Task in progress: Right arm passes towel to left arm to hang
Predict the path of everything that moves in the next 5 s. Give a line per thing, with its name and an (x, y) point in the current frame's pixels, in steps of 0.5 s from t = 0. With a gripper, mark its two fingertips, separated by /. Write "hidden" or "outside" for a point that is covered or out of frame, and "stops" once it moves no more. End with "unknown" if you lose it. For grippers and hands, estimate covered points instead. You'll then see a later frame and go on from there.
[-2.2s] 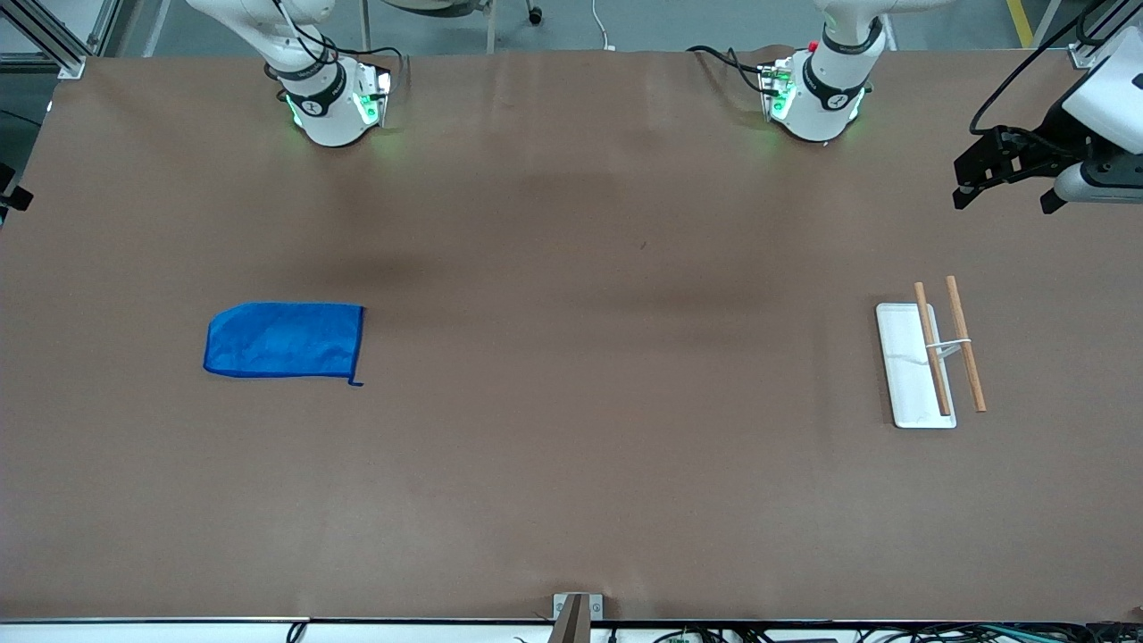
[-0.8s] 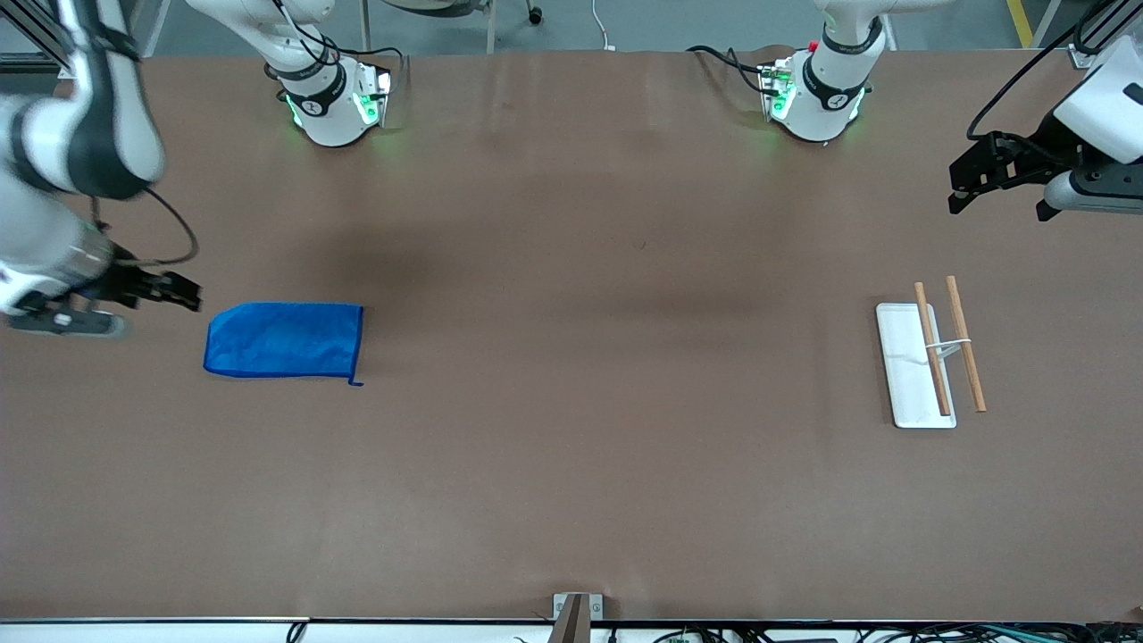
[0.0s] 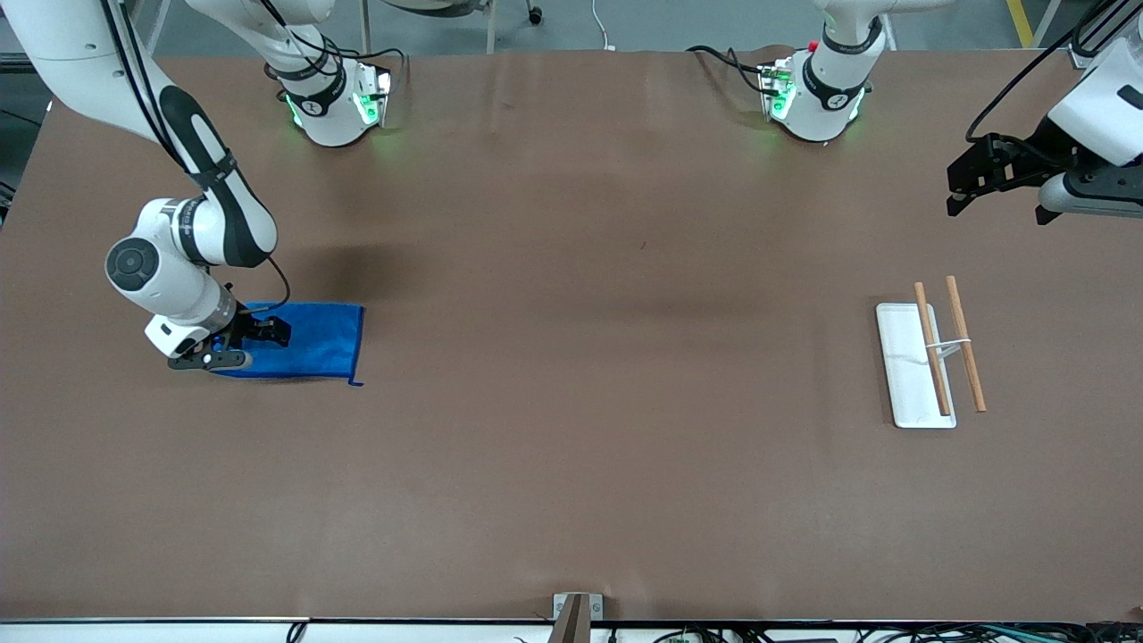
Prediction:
blue towel: (286, 341) (287, 341) (286, 342) (289, 343) (353, 335) (463, 310) (524, 282) (580, 256) (571, 264) (579, 265) (644, 308)
robot's left gripper: (952, 211)/(1033, 219) (950, 212)/(1031, 220) (944, 212)/(1024, 222) (846, 248)/(900, 268) (763, 313)/(778, 322) (696, 344)/(686, 342) (643, 342)/(624, 336) (608, 312)/(587, 307) (602, 302)/(573, 295) (606, 307)/(581, 301) (617, 313)/(615, 313)
robot's right gripper: (237, 344)/(281, 341) (253, 339)/(277, 338) (264, 335)/(266, 335) (235, 340)/(238, 340) (334, 330)/(336, 329) (451, 293)/(452, 292) (527, 248)/(528, 247) (566, 246)/(567, 246) stops

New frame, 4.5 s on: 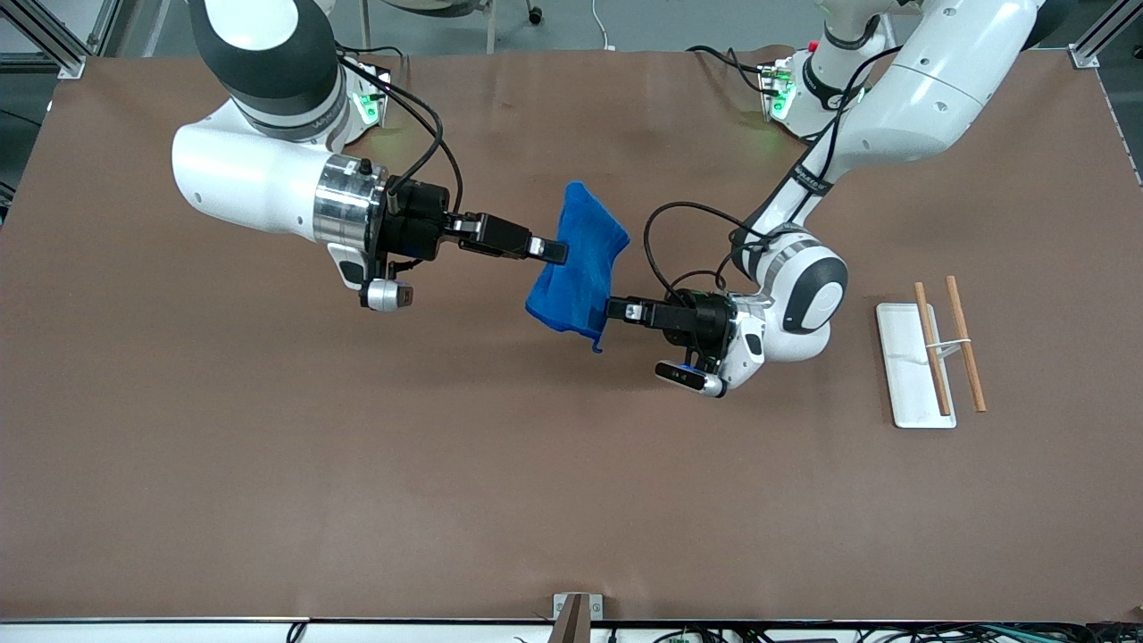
blue towel: (579, 264) (644, 307) (708, 351) (773, 384) (833, 358) (883, 329) (918, 318) (938, 328) (948, 334) (957, 341) (955, 346)
robot's left gripper: (606, 307)/(581, 301) (617, 313)/(614, 313) (662, 333)/(660, 332) (761, 352)/(761, 351) (827, 343)/(828, 342) (912, 310)/(913, 309) (967, 296)/(968, 294) (1005, 325)/(1006, 324) (1040, 335)/(1041, 334) (1038, 354)/(1040, 352) (1030, 361)/(1053, 347)
robot's right gripper: (566, 254)/(567, 254) (567, 254)/(567, 253) (564, 257)/(568, 255) (447, 321)/(479, 316) (251, 329)/(301, 333) (78, 252)/(138, 270) outside/(58, 194) outside/(56, 210) outside/(29, 195) stops

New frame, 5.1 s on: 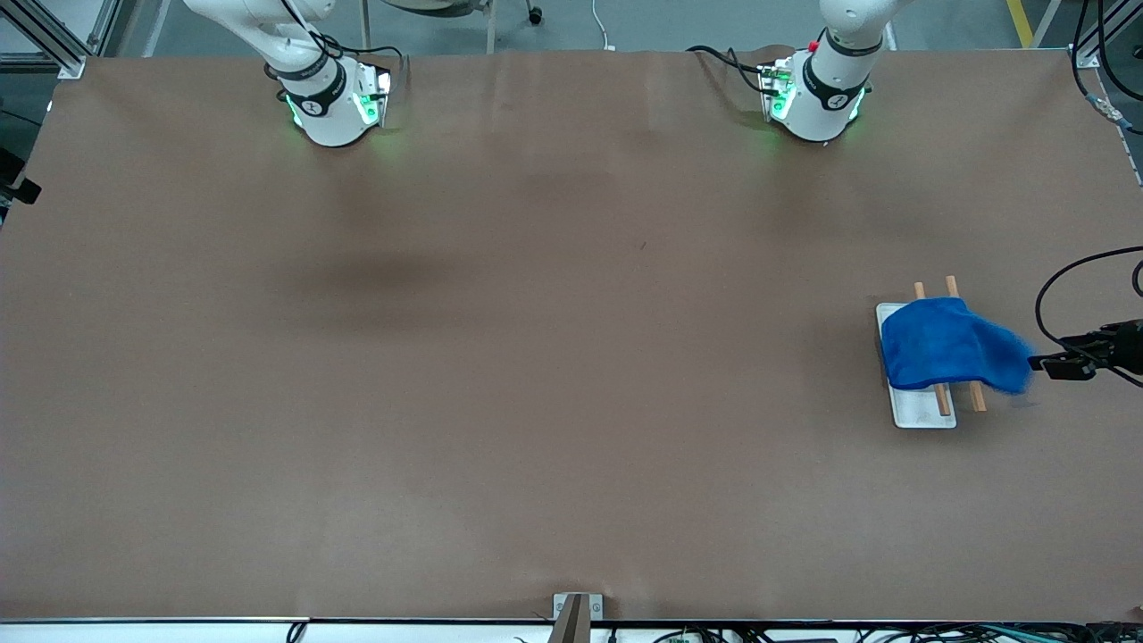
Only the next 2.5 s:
robot's left gripper: (1033, 364)/(1062, 346) (1071, 370)/(1117, 347) (1057, 319)/(1122, 304) (1023, 254)/(1102, 244) (981, 212)/(1066, 204) (957, 182)/(1037, 177)

